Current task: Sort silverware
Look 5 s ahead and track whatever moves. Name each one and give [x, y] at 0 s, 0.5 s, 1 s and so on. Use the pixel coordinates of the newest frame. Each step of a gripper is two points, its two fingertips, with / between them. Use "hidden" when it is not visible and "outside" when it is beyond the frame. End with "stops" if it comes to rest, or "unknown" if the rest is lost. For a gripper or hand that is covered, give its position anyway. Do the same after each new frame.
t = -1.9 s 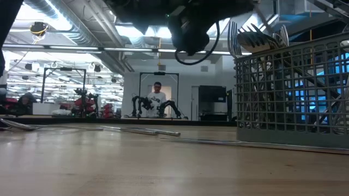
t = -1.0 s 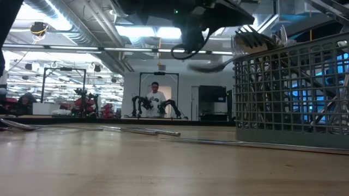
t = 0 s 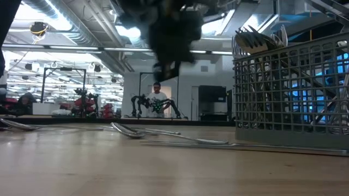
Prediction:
silver spoon: [166, 135] [166, 135] [166, 135] [166, 135] [168, 135] [171, 132] [185, 125] hidden hidden hidden hidden
robot's left gripper: [195, 60]/[195, 60] [145, 112]/[144, 111] [118, 119]/[105, 118] [123, 121]/[109, 124] [139, 121]/[125, 127] [142, 127]/[136, 131] [144, 121]/[144, 121] [129, 16]/[129, 16] outside outside outside

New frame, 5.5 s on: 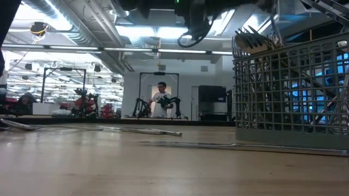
silver spoon: [281, 48] [284, 60] [286, 71] [289, 83] stops
silver fork: [48, 126] [48, 126] [48, 126] [48, 126] [48, 126] [48, 126] [48, 122] [48, 115] [90, 35] hidden hidden
robot's left gripper: outside outside outside [105, 52]/[109, 45] [59, 89]/[59, 87] [53, 121]/[53, 121] [60, 131]/[59, 133] [65, 118]/[65, 118] outside outside outside
robot's right gripper: outside outside outside outside outside outside outside outside outside outside outside/[260, 2]

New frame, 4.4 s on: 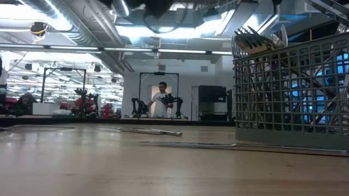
robot's right gripper: outside outside outside/[262, 3] outside/[262, 3] outside/[262, 3] [266, 1]/[263, 5] outside/[283, 3] [298, 9]/[295, 13] outside outside outside

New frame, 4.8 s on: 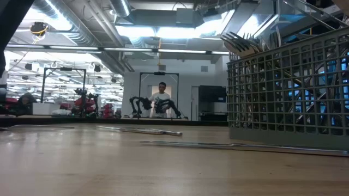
robot's left gripper: outside outside outside [262, 16]/[263, 10] [255, 25]/[255, 23] [258, 20]/[259, 19] [261, 15]/[262, 14] stops
robot's right gripper: outside [289, 0]/[290, 6] [299, 7]/[296, 13] [306, 21]/[301, 26] [318, 30]/[300, 36] [309, 26]/[292, 34] [309, 17]/[290, 28] [310, 24]/[291, 36] [317, 26]/[297, 40] [317, 29]/[315, 31] [326, 30]/[325, 31]

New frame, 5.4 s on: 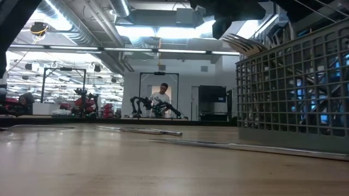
silver spoon: [292, 82] [292, 82] [294, 82] [294, 82] [294, 82] [294, 82] [295, 83] [299, 84] stops
silver fork: [324, 14] [324, 14] [326, 14] [326, 14] [326, 14] [327, 14] [328, 15] [333, 18] stops
gray cutlery basket: [297, 90] [297, 90] [298, 90] [298, 90] [298, 90] [299, 91] [299, 92] [302, 94] stops
robot's right gripper: [341, 21]/[340, 22] [324, 11]/[324, 11] [328, 18]/[328, 19] [318, 14]/[318, 14] [321, 1]/[321, 1] outside outside outside outside outside outside

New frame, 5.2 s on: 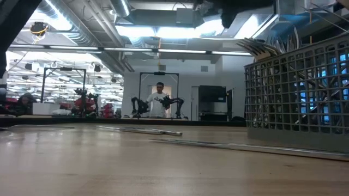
silver spoon: [276, 8] [276, 7] [277, 7] [277, 7] [277, 7] [277, 6] [276, 4] hidden hidden [302, 25] [293, 42]
robot's left gripper: [271, 2]/[271, 1] outside [262, 5]/outside [270, 9]/outside [272, 5]/outside outside [269, 1]/[269, 1] outside outside [253, 1]/[253, 1] [266, 9]/[265, 11]

